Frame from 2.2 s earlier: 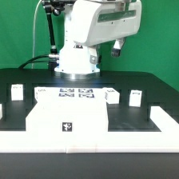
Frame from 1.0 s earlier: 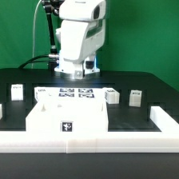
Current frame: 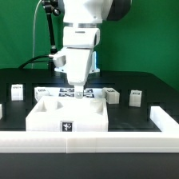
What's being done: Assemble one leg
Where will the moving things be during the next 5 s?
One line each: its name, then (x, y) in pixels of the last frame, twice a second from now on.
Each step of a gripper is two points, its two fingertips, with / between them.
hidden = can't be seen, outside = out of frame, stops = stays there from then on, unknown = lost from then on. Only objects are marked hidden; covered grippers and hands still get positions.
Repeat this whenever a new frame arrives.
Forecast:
white square tabletop: (68, 115) (68, 115) (67, 115) (62, 114) (62, 115) (69, 116) (83, 118) (105, 121) (129, 123) stops
gripper: (80, 96)/(82, 88) (76, 108)/(79, 99) (77, 108)/(81, 101) (79, 105)/(79, 104) (79, 105)/(79, 104) (84, 107)/(84, 106) (84, 107)/(84, 106) (106, 111)/(105, 110) (123, 113)/(123, 112) (124, 115)/(121, 110) (125, 117)/(119, 108)

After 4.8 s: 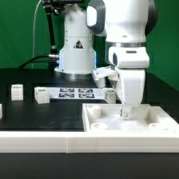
gripper: (125, 117)/(120, 108) (124, 111)/(119, 102) (123, 95)/(120, 89) (118, 95)/(125, 89) (117, 95)/(138, 92) (121, 94)/(146, 92) (128, 93)/(153, 93) (125, 93)/(150, 93) (124, 91)/(149, 92) (124, 90)/(148, 91) (123, 95)/(147, 96)

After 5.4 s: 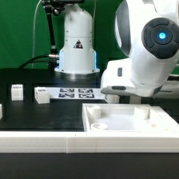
white table leg with tags: (136, 98) (136, 98) (136, 98) (136, 90) (137, 80) (134, 76) (136, 74) (141, 73) (148, 72) (154, 78) (158, 82)
gripper: (125, 97)/(149, 99) (124, 99)/(146, 100) (130, 99)/(140, 100) (130, 90)/(141, 91) (130, 80)/(141, 80) (127, 77)/(138, 77) (131, 71)/(143, 71) (133, 72)/(146, 71) (140, 67)/(154, 65) (149, 73)/(163, 72) (152, 78)/(166, 77)

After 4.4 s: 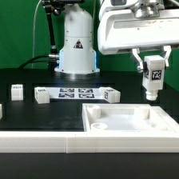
white table leg with tags: (154, 77) (157, 81) (158, 88) (158, 98) (160, 105) (161, 110) stops
gripper: (147, 71)/(160, 70) (152, 77)/(166, 77) (148, 82)/(162, 81) (150, 93)/(164, 92) (154, 97)/(167, 95) (154, 103)/(168, 102) (151, 105)/(170, 103) (145, 105)/(175, 103) (144, 92)/(175, 90) (147, 95)/(177, 91) (149, 98)/(177, 92)

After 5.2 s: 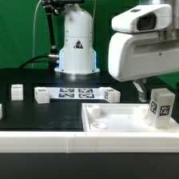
gripper: (149, 100)/(177, 93) (154, 100)/(173, 96) (156, 100)/(170, 97) (153, 99)/(170, 98) (152, 98)/(167, 99) (154, 97)/(166, 100) (151, 96)/(170, 102) (145, 98)/(177, 102) (144, 101)/outside (144, 103)/(177, 100) (153, 102)/(167, 101)

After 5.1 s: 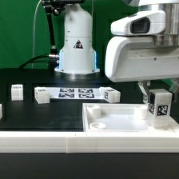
gripper: (153, 102)/(167, 101) (153, 102)/(169, 102) (153, 102)/(167, 104) (155, 101)/(165, 104) (150, 99)/(170, 106) (142, 100)/(176, 104) (141, 103)/(177, 103) (145, 103)/(172, 103) (150, 103)/(166, 103) (151, 104)/(167, 106) (154, 104)/(165, 107)

